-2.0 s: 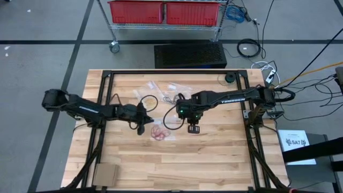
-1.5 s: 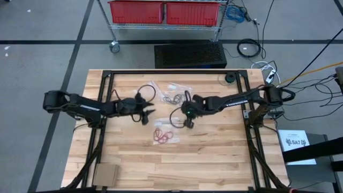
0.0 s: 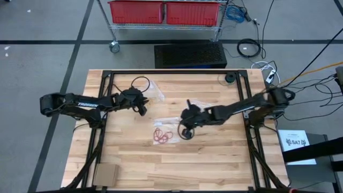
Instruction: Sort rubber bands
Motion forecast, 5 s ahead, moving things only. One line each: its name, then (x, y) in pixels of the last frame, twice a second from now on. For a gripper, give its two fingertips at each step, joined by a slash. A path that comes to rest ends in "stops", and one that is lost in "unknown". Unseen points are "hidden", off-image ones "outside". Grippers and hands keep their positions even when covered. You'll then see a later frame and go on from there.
clear bag of yellow rubber bands: (150, 95) (150, 95) (150, 95) (150, 95) (150, 95) (150, 95) (148, 101) (147, 109) (146, 112) (142, 117) (141, 118)
clear bag of red rubber bands: (166, 131) (166, 131) (166, 131) (168, 128) (171, 124) stops
clear bag of black rubber bands: (199, 112) (200, 115) (202, 121) (203, 124) stops
robot's left gripper: (147, 99)/(149, 101) (146, 99)/(147, 101) (146, 99)/(147, 101) (146, 99)/(147, 101) (145, 97)/(146, 99) (144, 95)/(145, 97) (139, 98)/(139, 98) (139, 107)/(139, 107) (139, 109)/(139, 109) (137, 120)/(137, 120) (141, 115)/(141, 115)
robot's right gripper: (180, 122)/(180, 122) (193, 114)/(193, 114) (197, 124)/(197, 124) (174, 124)/(174, 124) (182, 118)/(182, 118) (170, 105)/(170, 105) (170, 107)/(170, 107) (170, 110)/(170, 110) (172, 115)/(172, 115) (172, 116)/(172, 116) (170, 118)/(170, 118)

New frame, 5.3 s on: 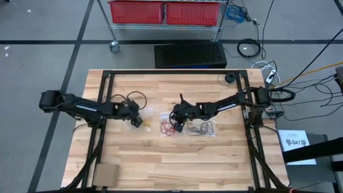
clear bag of black rubber bands: (203, 124) (203, 124) (203, 124) (203, 124) (203, 122) (203, 119) stops
robot's left gripper: (139, 114)/(139, 114) (142, 118)/(142, 119) (142, 118)/(142, 118) (143, 116)/(144, 117) (143, 113)/(144, 113) (143, 113)/(144, 113) (146, 111)/(146, 112) (149, 102)/(149, 103) (138, 95)/(138, 96) (136, 96)/(136, 97) (131, 94)/(131, 94)
robot's right gripper: (171, 118)/(171, 118) (173, 120)/(173, 120) (172, 115)/(172, 115) (189, 116)/(189, 116) (203, 120)/(203, 120) (202, 116)/(202, 116) (201, 111)/(201, 111) (200, 104)/(200, 104) (211, 98)/(211, 98) (217, 98)/(217, 98) (218, 101)/(218, 101)

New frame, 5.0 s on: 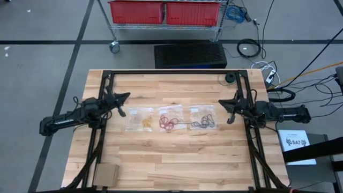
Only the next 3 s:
robot's left gripper: (131, 94)/(131, 94) (135, 100)/(135, 100) (131, 92)/(131, 92) stops

